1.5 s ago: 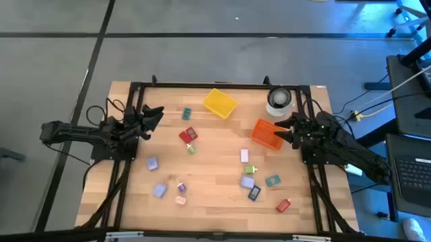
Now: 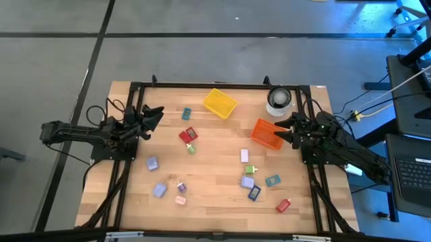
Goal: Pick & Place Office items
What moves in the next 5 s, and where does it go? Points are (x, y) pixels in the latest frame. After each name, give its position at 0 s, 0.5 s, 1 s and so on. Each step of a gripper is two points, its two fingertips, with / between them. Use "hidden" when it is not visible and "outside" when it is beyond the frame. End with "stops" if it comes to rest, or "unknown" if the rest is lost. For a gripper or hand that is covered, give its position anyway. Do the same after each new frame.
robot's right gripper: (274, 133)/(274, 124) (274, 133)/(274, 124) (274, 133)/(274, 124) (274, 133)/(274, 124) (274, 130)/(276, 118) (275, 124)/(276, 116) (285, 101)/(284, 104) (287, 99)/(285, 103) (281, 111)/(278, 111) (279, 119)/(275, 117) (271, 125)/(269, 120)

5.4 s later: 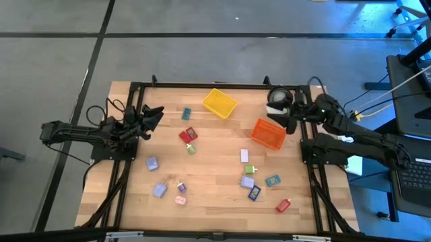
robot's right gripper: (266, 114)/(266, 104) (254, 109)/(262, 105) (245, 140)/(254, 137) (245, 158)/(255, 155) (240, 153)/(251, 154) (235, 157)/(246, 158) (229, 156)/(238, 152) (234, 163)/(232, 152) (238, 159)/(233, 149) (243, 157)/(235, 150) (242, 156)/(236, 151)

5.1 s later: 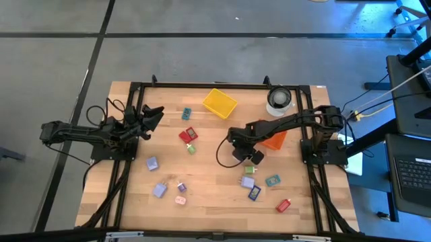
lavender rectangular sharpener: hidden (232, 142) (214, 117) (214, 108) (216, 107) (218, 111) stops
robot's left gripper: (165, 108)/(164, 113) (165, 108)/(164, 113) (164, 107)/(163, 112) (162, 103)/(162, 107) (174, 107)/(177, 112) (193, 101)/(197, 105) (208, 110)/(212, 111) (215, 111)/(220, 112) (217, 117)/(221, 117) stops
robot's right gripper: (242, 155)/(237, 151) (233, 145)/(231, 139) (211, 120)/(212, 113) (211, 112)/(214, 107) (216, 106)/(221, 101) (220, 105)/(224, 101) (216, 116)/(220, 111) (218, 119)/(221, 113) stops

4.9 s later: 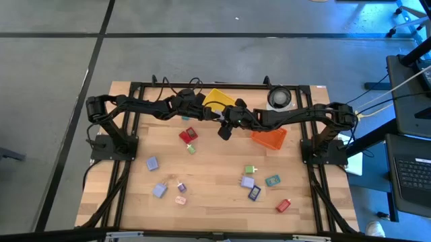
lavender rectangular sharpener: (220, 115) (215, 109) (211, 102) (211, 102) (216, 105) stops
teal rectangular sharpener: (187, 114) (187, 114) (187, 114) (187, 114) (187, 114) (187, 114) (187, 114) hidden hidden (203, 93) (208, 91)
robot's left gripper: (219, 116)/(220, 116) (218, 116)/(219, 116) (212, 98)/(213, 99) (214, 101)/(216, 102) (213, 100)/(216, 103) (203, 98)/(207, 103) (183, 107)/(193, 111) (182, 113)/(192, 116) (184, 114)/(189, 116) (198, 97)/(203, 100) (210, 87)/(213, 94)
robot's right gripper: (217, 120)/(221, 114) (216, 125)/(221, 117) (226, 116)/(231, 107) (229, 109)/(235, 100) (230, 109)/(236, 101) (232, 112)/(238, 103) stops

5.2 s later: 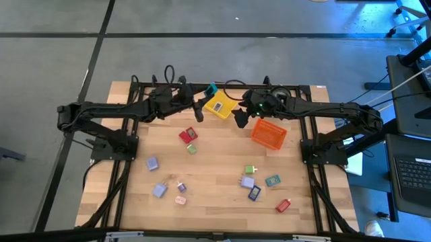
teal rectangular sharpener: (211, 90) (213, 96) (215, 100) (214, 100) (213, 104) stops
green and white eraser: (251, 169) (251, 169) (251, 169) (251, 169) (251, 169) (251, 169) hidden hidden hidden hidden (251, 106)
robot's left gripper: (210, 87)/(214, 94) (216, 97)/(219, 102) (215, 97)/(219, 102) (212, 95)/(217, 101) (212, 91)/(217, 98) (196, 96)/(201, 103) (190, 98)/(196, 105) stops
robot's right gripper: (232, 111)/(239, 104) (234, 107)/(241, 101) (235, 107)/(242, 100) (236, 108)/(243, 101) (243, 124)/(249, 116) (245, 161)/(244, 149) (248, 173)/(246, 162) (248, 171)/(247, 163) (250, 170)/(250, 164) (249, 165)/(250, 159) (245, 114)/(250, 109)

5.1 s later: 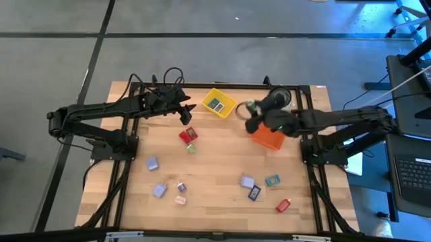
green and white eraser: (251, 106) (256, 99) (271, 109) (268, 122) (271, 128) (269, 130) (260, 133) stops
robot's right gripper: (247, 105)/(253, 100) (253, 102)/(257, 96) (268, 113)/(271, 107) (265, 125)/(269, 120) (268, 131)/(272, 127) (267, 131)/(272, 127) (263, 136)/(267, 129) (279, 165)/(277, 155) (279, 178)/(275, 167) (274, 183)/(269, 171) (273, 189)/(268, 177)

